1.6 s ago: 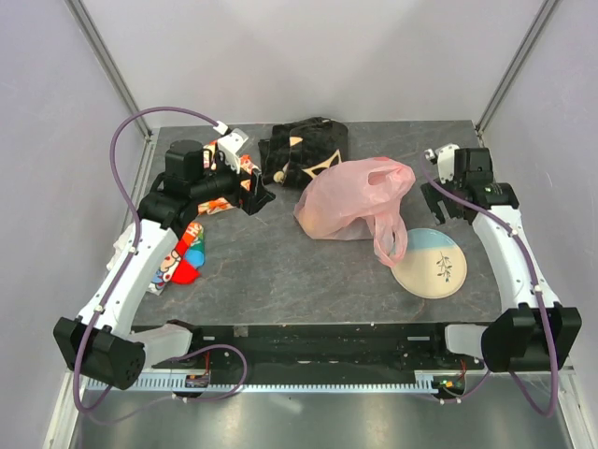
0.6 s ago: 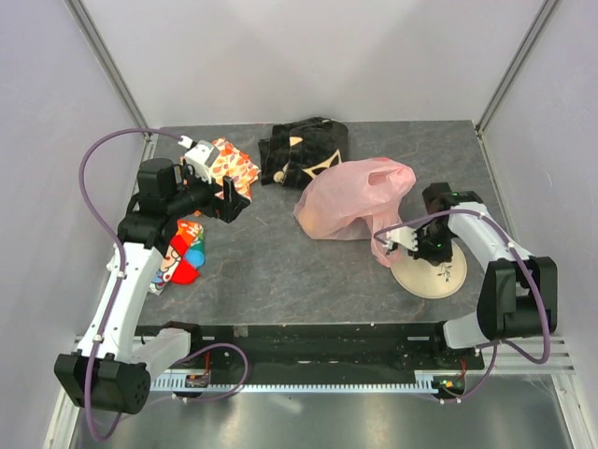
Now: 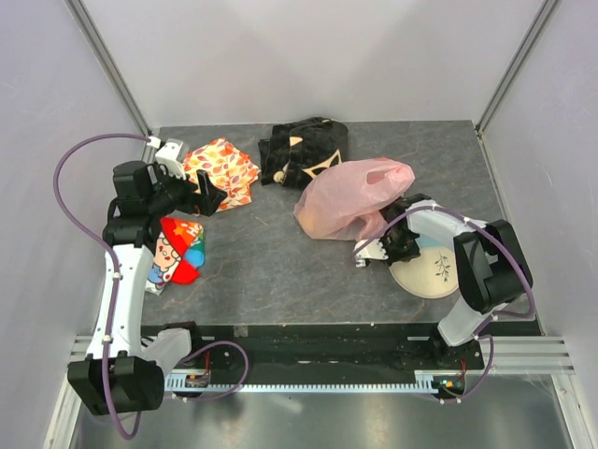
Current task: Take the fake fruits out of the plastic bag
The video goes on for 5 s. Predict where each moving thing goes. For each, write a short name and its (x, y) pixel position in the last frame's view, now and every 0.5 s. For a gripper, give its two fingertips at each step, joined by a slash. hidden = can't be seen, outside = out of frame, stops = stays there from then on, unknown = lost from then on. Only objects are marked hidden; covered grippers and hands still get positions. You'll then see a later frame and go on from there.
pink plastic bag: (353, 198) (343, 198) (332, 198) (330, 201) (330, 206) (332, 204) (347, 183) (371, 174) (378, 190) (384, 194) (385, 194)
cream and blue plate: (427, 263) (381, 267) (335, 271) (323, 272) stops
red lychee bunch: hidden hidden hidden hidden hidden hidden (332, 191) hidden (380, 176) stops
robot's left gripper: (199, 185)/(225, 193) (199, 189)/(225, 197) (198, 187)/(225, 196) (219, 163)/(242, 174) (299, 169)/(314, 195) (325, 176)/(334, 193) (330, 147)/(330, 147) (345, 126)/(345, 126) (337, 199)/(337, 199) (342, 172)/(342, 172) (338, 188)/(338, 188)
robot's right gripper: (405, 261)/(405, 261) (373, 267)/(373, 267) (309, 267)/(309, 267) (317, 244)/(315, 233) (372, 226)/(383, 213) (345, 228)/(366, 221) (389, 162)/(389, 162) (413, 148)/(413, 148) (421, 197)/(438, 194) (365, 197)/(371, 192) (404, 235)/(413, 230)

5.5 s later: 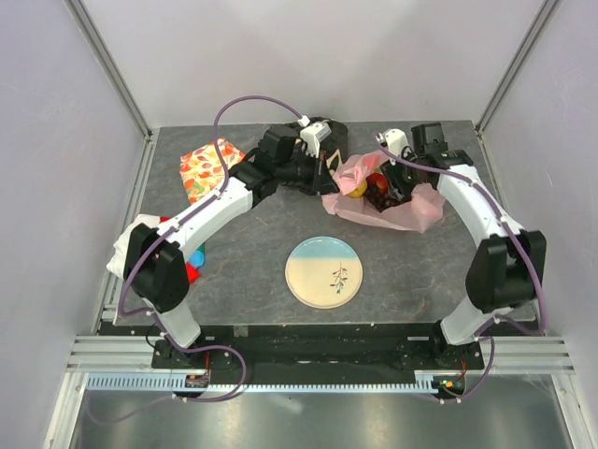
pink plastic bag: (384, 194) (386, 184) (389, 181) (392, 177) (391, 177) (391, 178) (391, 176) (393, 173) (396, 170) (403, 170) (407, 172)
red lychee bunch: (378, 181) (383, 178) (388, 176) (388, 175) (387, 176) (387, 176) (389, 174) (391, 170) (393, 166) (401, 167) (395, 145)
dark purple grape bunch: (383, 199) (382, 194) (388, 190) (391, 189) (390, 189) (389, 190) (391, 186) (394, 183) stops
yellow lemon: (355, 187) (356, 187) (359, 187) (361, 185) (360, 185) (360, 185) (363, 185) (367, 184) (366, 184) hidden (369, 179)
robot's left gripper: (339, 189)/(339, 189) (342, 187)/(342, 187) (344, 186)/(344, 186) (348, 178)/(348, 178) (352, 179)/(352, 179) (353, 174)/(353, 174) (354, 180)/(354, 180) (354, 186)/(354, 186) (354, 185)/(354, 185) (356, 180)/(356, 180) (354, 162)/(366, 168)
robot's right gripper: (390, 194)/(400, 187) (395, 176)/(409, 165) (410, 175)/(412, 173) (404, 151)/(404, 151) (375, 175)/(380, 170) (388, 191)/(390, 189) (402, 174)/(426, 162) (396, 174)/(414, 168) (397, 165)/(407, 161) (400, 155)/(411, 150) (395, 121)/(406, 114)

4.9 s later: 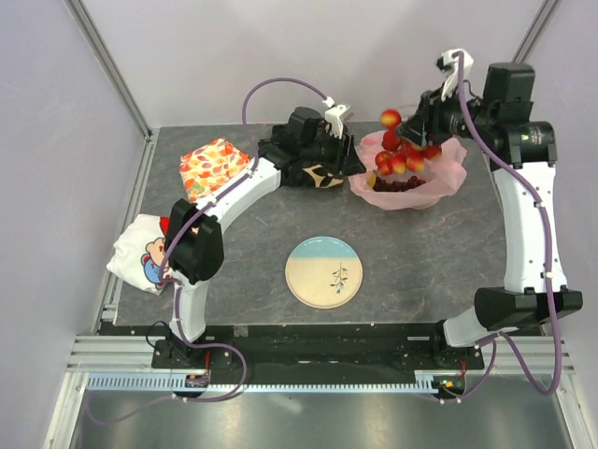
pink plastic bag: (407, 171) (404, 172) (401, 170) (400, 169) (398, 169) (396, 169) (396, 169) (396, 171) (395, 173) (397, 175) (393, 187)
red lychee bunch: (405, 147) (342, 170) (298, 240) (307, 261) (307, 268) (308, 261) (310, 264) stops
yellow lemon: (369, 180) (369, 176) hidden hidden hidden (368, 177) (368, 177) hidden hidden (366, 180) (360, 189)
robot's left gripper: (356, 165)/(365, 169) (310, 132)/(330, 140) (247, 158)/(269, 167) (233, 166)/(255, 176) (235, 172)/(256, 181) (236, 174)/(256, 184) (237, 173)/(257, 182) (240, 168)/(260, 177) (295, 147)/(316, 163) (339, 158)/(350, 164) (338, 194)/(338, 194)
robot's right gripper: (396, 130)/(407, 124) (349, 156)/(356, 146) (308, 237)/(311, 227) (306, 261)/(312, 255) (309, 267)/(316, 261) (310, 265)/(318, 260) (313, 274)/(321, 267) (315, 253)/(333, 235) (371, 172)/(392, 161) (395, 176)/(415, 170) (419, 224)/(441, 214)

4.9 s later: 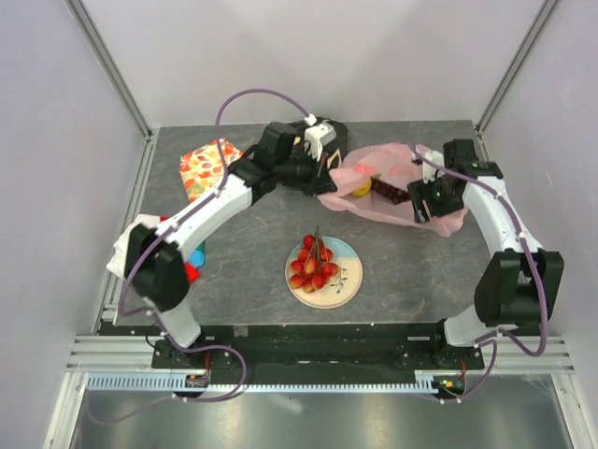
pink plastic bag: (394, 187) (389, 187) (382, 184) (383, 185) (386, 180) (394, 173) (392, 171) stops
dark purple grape bunch: (392, 192) (391, 196) (389, 195) (388, 191) (390, 183) (389, 173) (369, 175) (339, 242) (351, 274) (349, 285) (342, 290)
robot's left gripper: (337, 188)/(337, 188) (340, 198)/(340, 198) (340, 199)/(340, 199) (340, 198)/(340, 198) (345, 184)/(345, 184) (350, 167)/(350, 167) (323, 135)/(343, 151) (278, 125)/(301, 149) (243, 133)/(268, 154) (231, 138)/(255, 156) (231, 139)/(256, 157)
robot's right gripper: (416, 221)/(437, 214) (399, 190)/(411, 180) (383, 190)/(396, 179) (392, 194)/(401, 187) (390, 172)/(391, 171) (387, 155)/(388, 154) (371, 151)/(372, 149) (336, 233)/(336, 230) (348, 273)/(347, 271) (346, 285)/(345, 283) (335, 289)/(334, 287)

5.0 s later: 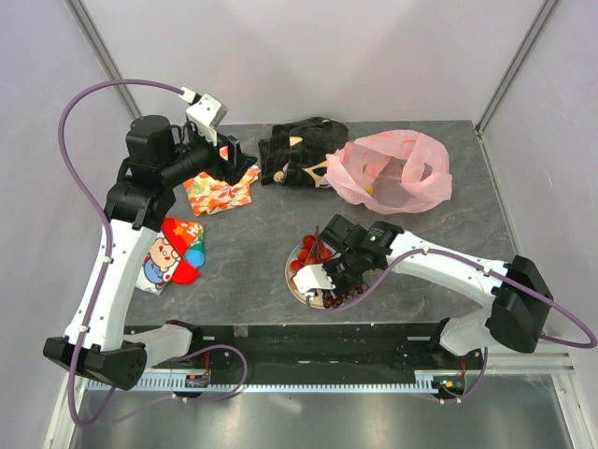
pink plastic bag: (390, 170) (390, 170) (390, 170) (389, 170) (387, 172) (383, 183) (379, 193) (386, 192) (388, 210) (379, 216) (373, 205)
yellow lemon: (367, 190) (367, 190) (367, 190) (367, 190) (367, 190) (362, 193) (358, 196) (358, 199) (363, 211) (354, 211) (347, 206)
robot's left gripper: (231, 139)/(256, 157) (234, 140)/(257, 157) (240, 143)/(262, 159) (267, 141)/(288, 157) (319, 164)/(341, 174) (330, 190)/(330, 190) (324, 207)/(324, 207) (320, 203)/(320, 203) (320, 213)/(320, 213) (313, 190)/(313, 190) (315, 191)/(315, 191)
robot's right gripper: (335, 289)/(334, 287) (329, 295)/(325, 288) (324, 289)/(316, 269) (358, 226)/(362, 206) (374, 191)/(384, 181) (396, 219)/(408, 211) (377, 208)/(390, 198) (395, 201)/(413, 193) (414, 232)/(434, 224) (359, 215)/(377, 206) (340, 205)/(361, 197)

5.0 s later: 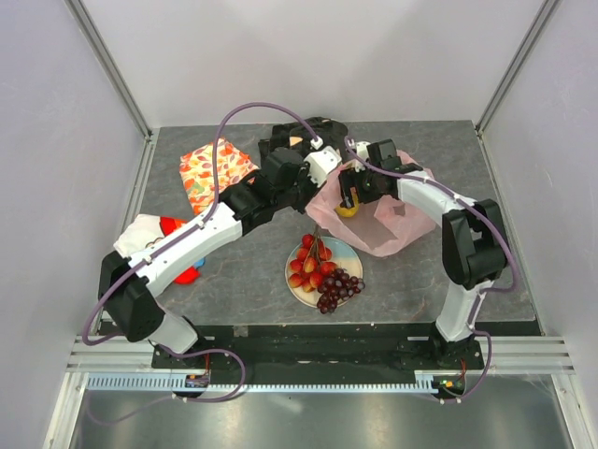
pink plastic bag: (373, 205) (372, 207) (376, 199) (392, 174) (395, 167) (396, 168) (397, 169) (398, 169) (398, 170) (391, 184) (392, 191)
yellow lemon: (347, 207) (348, 203) (351, 202) (343, 220) (340, 245) (341, 249) stops
robot's left gripper: (315, 190)/(315, 190) (313, 196)/(313, 196) (313, 188)/(313, 188) (341, 132)/(341, 132) (337, 156)/(337, 156) (338, 155)/(338, 155) (342, 157)/(342, 157) (342, 157)/(342, 157) (343, 159)/(343, 159) (329, 194)/(329, 194) (329, 207)/(329, 207)
robot's right gripper: (342, 205)/(363, 197) (336, 203)/(354, 198) (353, 203)/(369, 189) (341, 237)/(348, 217) (343, 256)/(351, 238) (340, 259)/(350, 244) (339, 262)/(352, 245) (344, 254)/(358, 234) (357, 225)/(369, 197) (372, 221)/(389, 208) (395, 232)/(417, 217)

